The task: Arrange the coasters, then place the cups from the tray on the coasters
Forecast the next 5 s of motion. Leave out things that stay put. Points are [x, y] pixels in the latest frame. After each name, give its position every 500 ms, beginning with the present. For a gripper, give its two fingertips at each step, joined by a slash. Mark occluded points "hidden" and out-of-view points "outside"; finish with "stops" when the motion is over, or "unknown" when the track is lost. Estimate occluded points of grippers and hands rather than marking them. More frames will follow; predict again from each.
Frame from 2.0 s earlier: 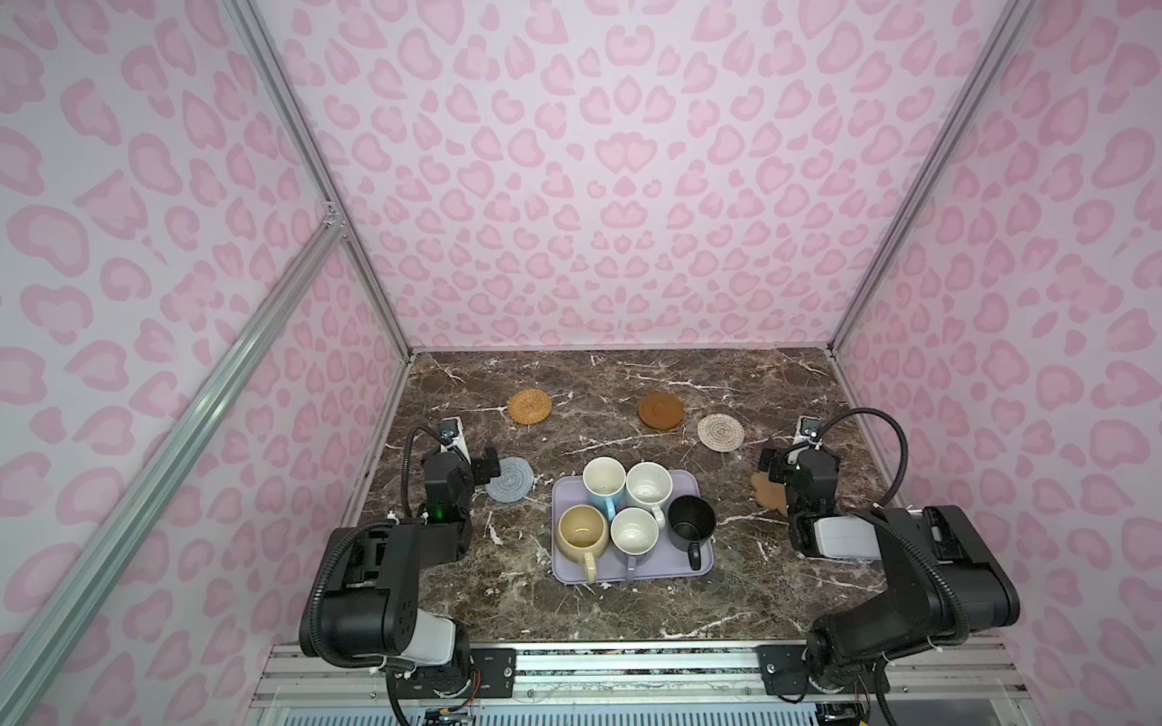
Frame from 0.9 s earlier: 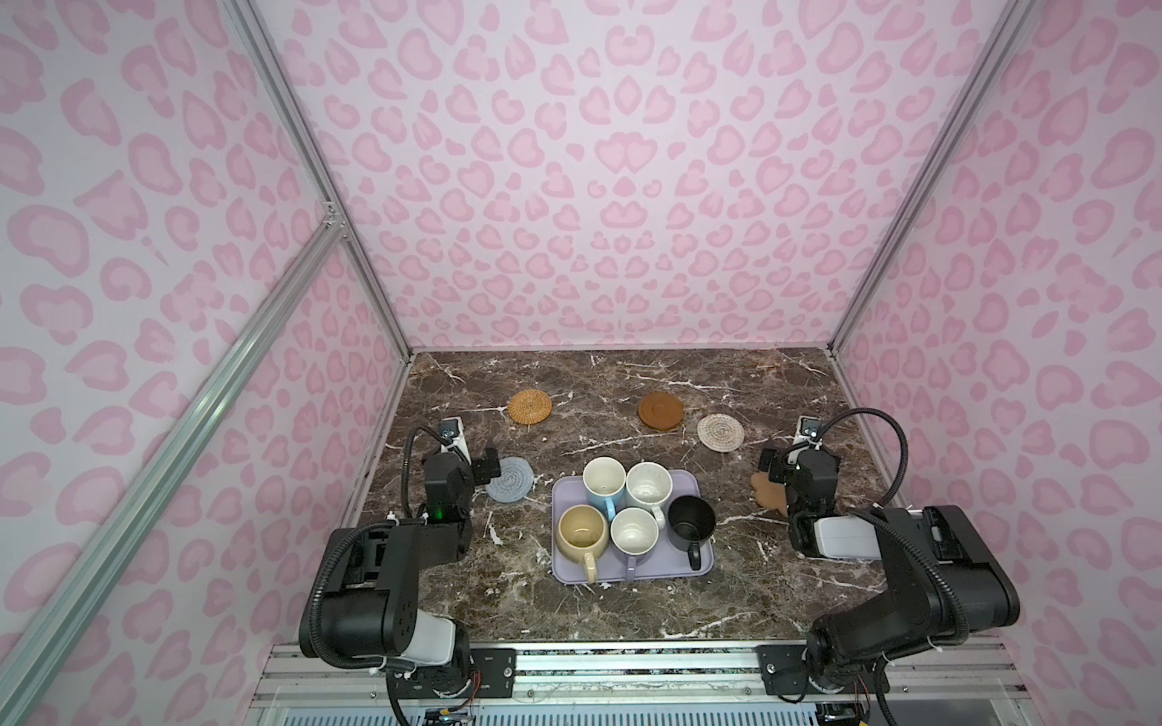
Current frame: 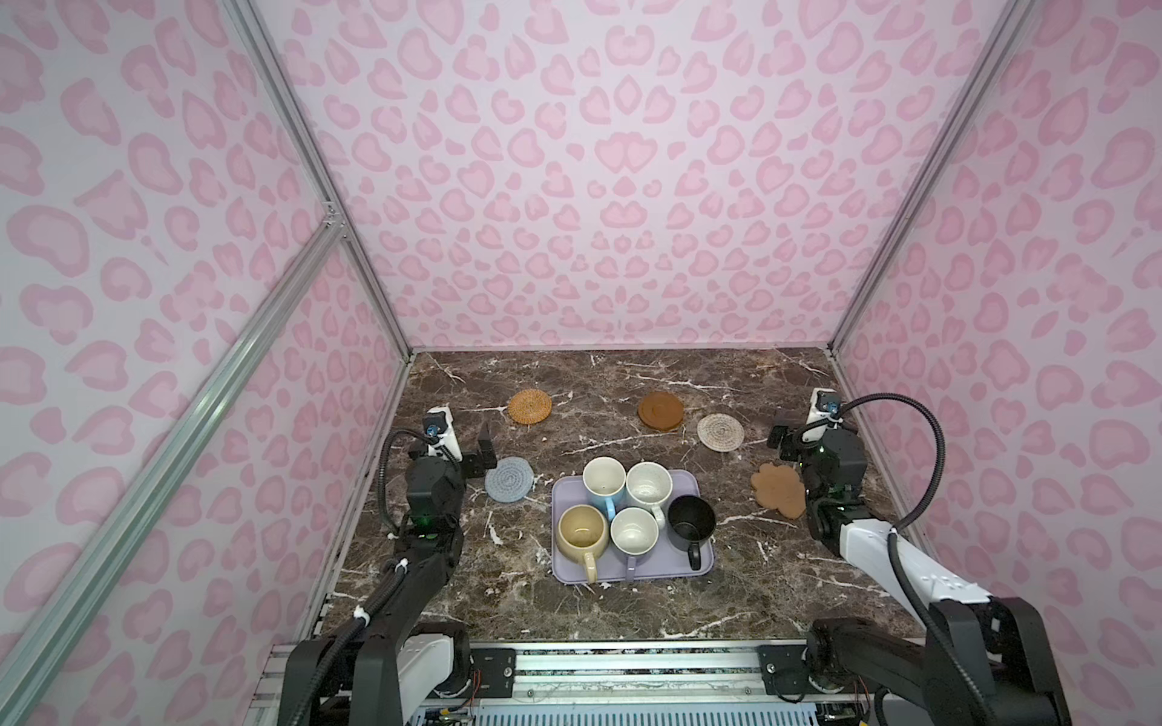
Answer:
blue-grey round coaster: [510, 479] [510, 479] [510, 479] [510, 479] [510, 479] [510, 479] [510, 479] [510, 479] [515, 477] [540, 463] [572, 444]
robot's left gripper: [438, 427]/[484, 423] [444, 401]/[482, 389] [493, 404]/[531, 388] [510, 404]/[540, 396] [511, 408]/[538, 401] [511, 424]/[536, 417] [513, 420]/[543, 410] [499, 447]/[534, 435] [515, 484]/[543, 475] [550, 462]/[576, 455] [579, 445]/[603, 439]
robot's right gripper: [777, 412]/[828, 416] [774, 403]/[817, 411] [676, 400]/[715, 395] [632, 402]/[664, 392] [626, 416]/[656, 406] [632, 424]/[661, 414] [633, 418]/[663, 409] [620, 436]/[658, 418] [616, 446]/[654, 425] [627, 443]/[666, 422] [636, 442]/[677, 423]

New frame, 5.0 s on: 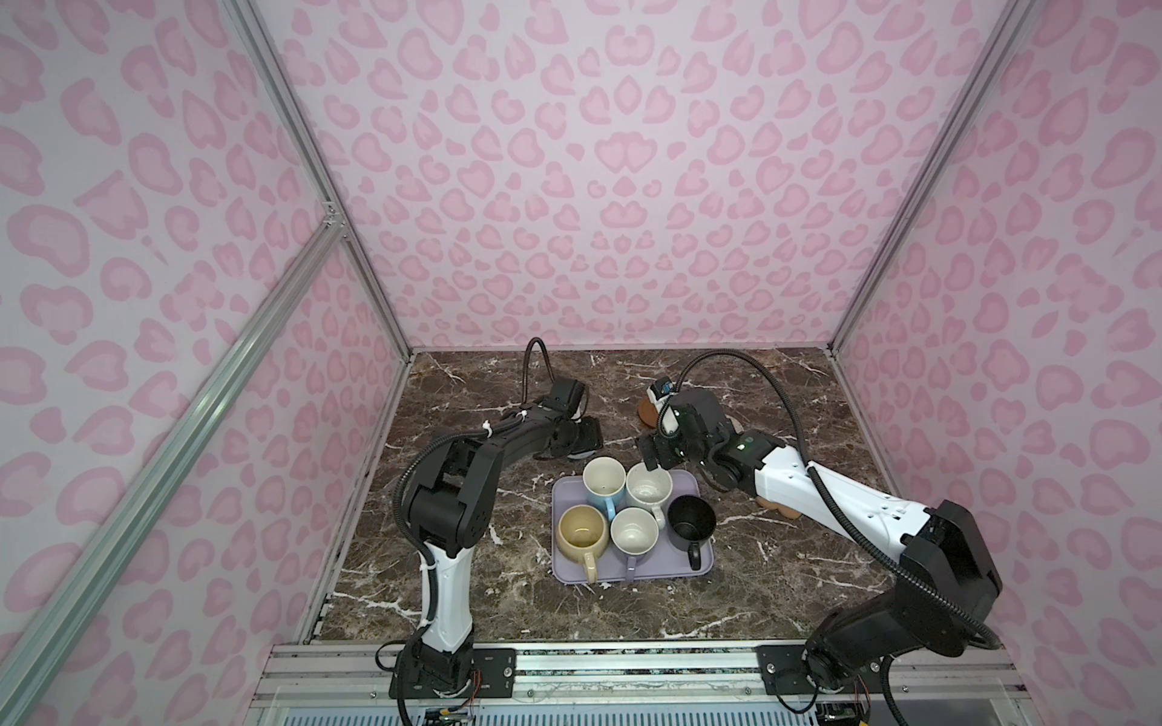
blue-grey round coaster: [574, 443] [581, 429] [583, 423] [581, 419] [581, 419] [581, 419] [581, 419] [581, 419] [581, 419] hidden hidden
robot's left gripper: [580, 444]/[604, 438] [586, 425]/[609, 419] [585, 421]/[613, 413] [580, 393]/[615, 384] [581, 407]/[615, 397] [589, 408]/[622, 398] [589, 411]/[622, 400] [589, 414]/[622, 403] [588, 416]/[622, 406] [585, 410]/[621, 400] [605, 414]/[645, 411]
robot's right gripper: [636, 443]/[677, 423] [643, 437]/[683, 420] [645, 432]/[685, 416] [655, 418]/[697, 406] [666, 405]/[704, 401] [666, 405]/[692, 403] [664, 412]/[684, 410] [652, 417]/[668, 415] [647, 417]/[667, 414] [651, 405]/[683, 399] [674, 408]/[720, 399]

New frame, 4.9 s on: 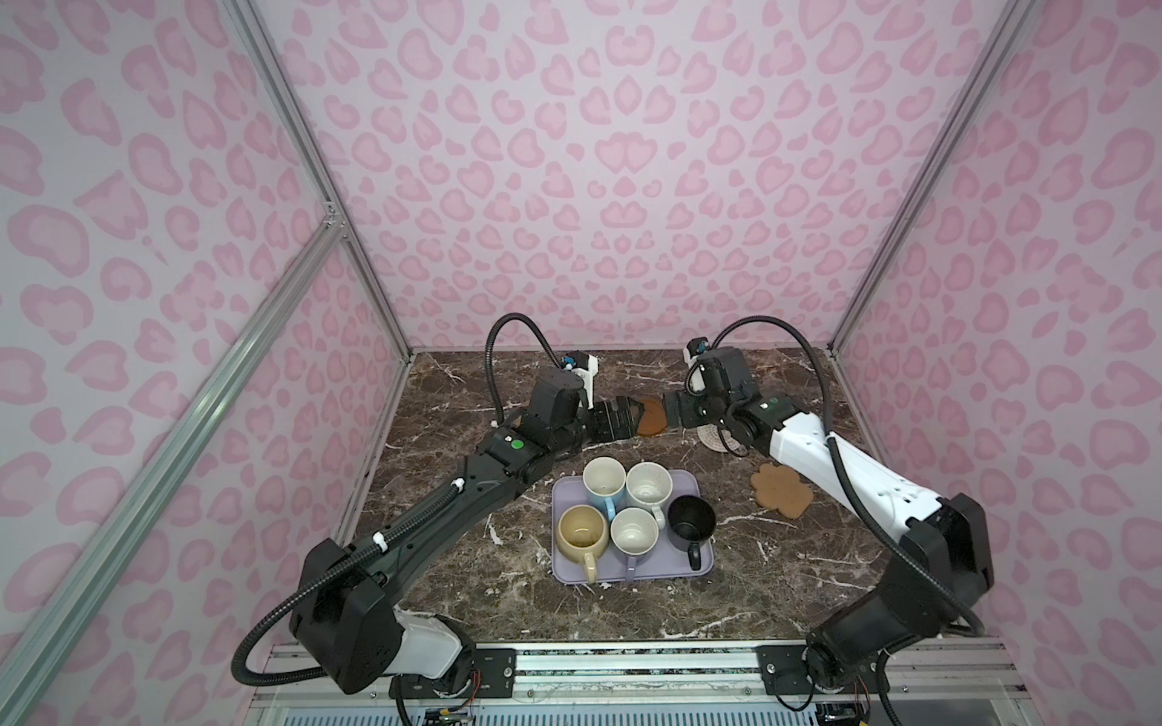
beige woven coaster: [721, 432] [721, 432] [721, 432] [721, 432] [715, 430] [706, 424] [702, 420] stops
robot's left gripper: [604, 411]/[642, 407] [609, 411]/[652, 409] [633, 399]/[676, 398] [651, 397]/[693, 397] [650, 402]/[691, 401] [649, 401]/[690, 400] [648, 403]/[689, 402] [646, 405]/[686, 404] [640, 405]/[680, 404] [671, 426]/[711, 432] [687, 457]/[725, 469]
robot's right gripper: [665, 402]/[710, 393] [710, 413]/[756, 414] [719, 425]/[758, 432] [714, 429]/[741, 434] [710, 432]/[732, 436] [699, 426]/[720, 428] [692, 420]/[712, 422] [689, 417]/[709, 419] [696, 404]/[725, 407] [722, 426]/[769, 433] [749, 489]/[787, 499]

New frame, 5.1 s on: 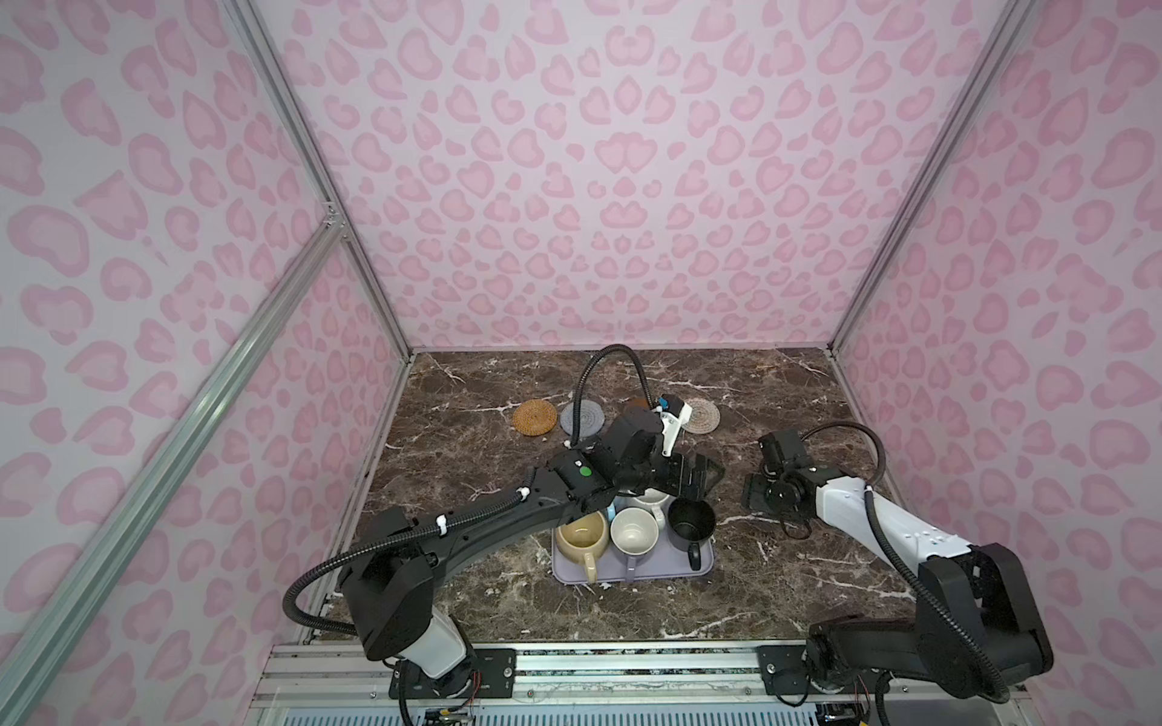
paw-shaped cork coaster: hidden hidden [781, 488] [781, 486] [779, 483] [773, 469] [761, 451] [754, 436] [749, 425] stops
robot's left gripper: [685, 459]/[723, 472] [682, 459]/[720, 472] [683, 457]/[721, 469] [685, 460]/[723, 472] [685, 460]/[723, 471] [684, 457]/[723, 468] [684, 457]/[724, 468] [687, 432]/[728, 441] [688, 428]/[730, 436] [688, 425]/[729, 433] [676, 421]/[718, 427]
robot's right gripper: [747, 498]/[784, 508] [735, 505]/[768, 513] [720, 464]/[751, 471] [767, 476]/[812, 490] [765, 482]/[802, 493] [759, 468]/[791, 479] [746, 451]/[778, 460] [743, 434]/[773, 443] [741, 422]/[770, 432] [738, 416]/[769, 426] [737, 391]/[781, 402]

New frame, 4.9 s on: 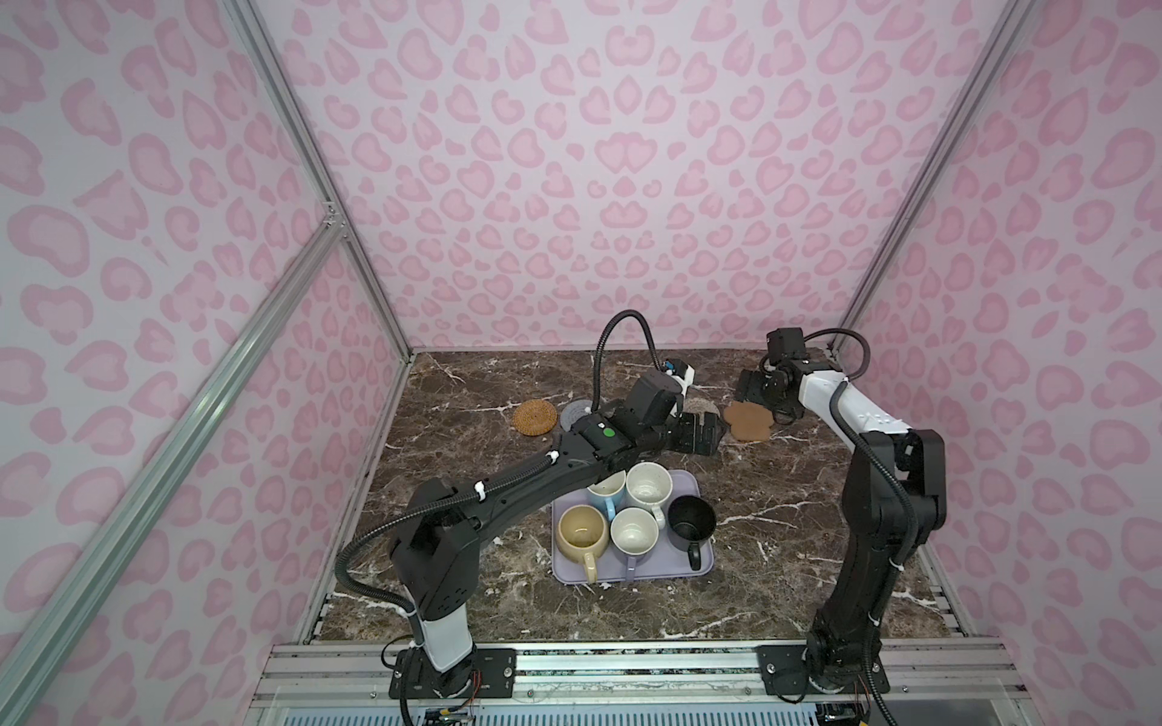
robot's left gripper: [683, 421]/[725, 427] [633, 426]/[677, 432] [565, 439]/[612, 440] [594, 490]/[627, 489] [603, 502]/[627, 502] [603, 500]/[619, 500] [607, 501]/[618, 501] [610, 501]/[619, 501] [608, 499]/[617, 500] [605, 494]/[611, 494] [576, 463]/[581, 462]
robot's right gripper: [739, 394]/[780, 406] [714, 414]/[761, 414] [664, 460]/[707, 440] [660, 473]/[700, 450] [662, 473]/[703, 450] [665, 473]/[706, 452] [666, 469]/[707, 450] [668, 467]/[709, 449] [668, 466]/[709, 448] [668, 466]/[708, 449] [647, 463]/[685, 444]

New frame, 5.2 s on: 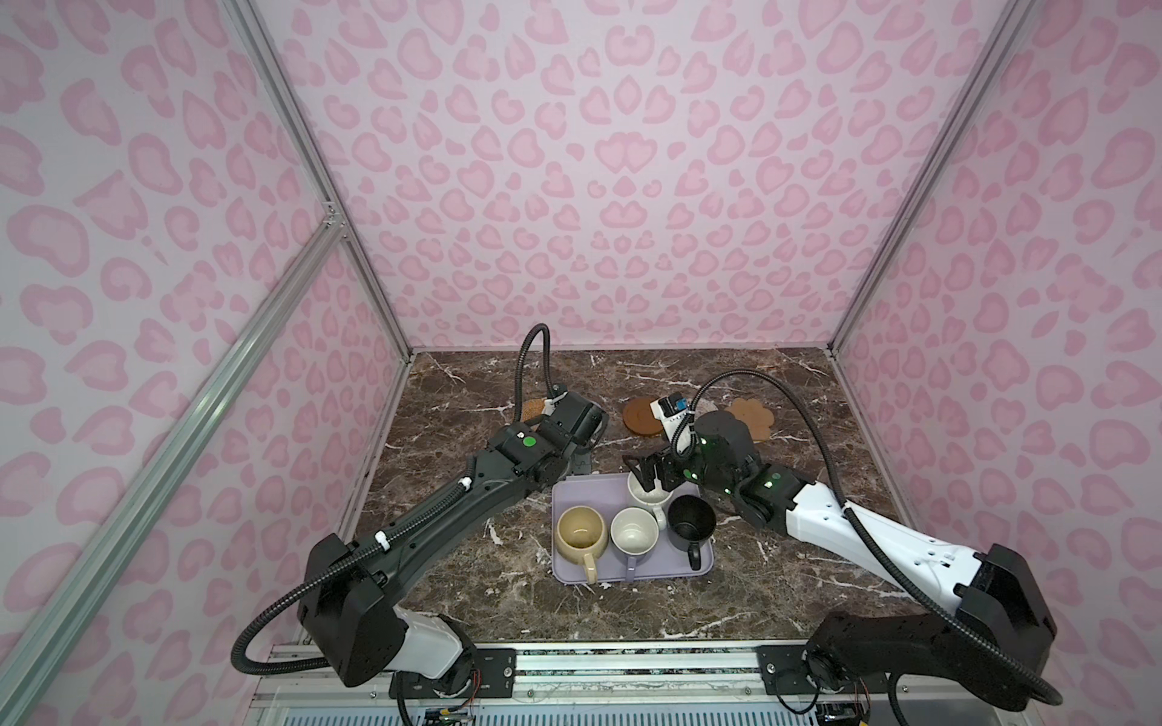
robot's left gripper: [565, 448]/[571, 447] [539, 421]/[544, 420] [535, 410]/[539, 409] [535, 410]/[539, 409] [533, 414]/[538, 413] [516, 412]/[556, 405] [518, 417]/[560, 406] [572, 454]/[611, 452] [594, 481]/[629, 482] [603, 485]/[637, 485] [604, 489]/[638, 487]
robot's right gripper: [625, 457]/[661, 437] [594, 431]/[631, 415] [590, 421]/[625, 408] [597, 423]/[631, 412] [600, 428]/[635, 416] [606, 426]/[642, 414] [636, 452]/[675, 439] [648, 491]/[673, 481] [646, 505]/[673, 493] stops

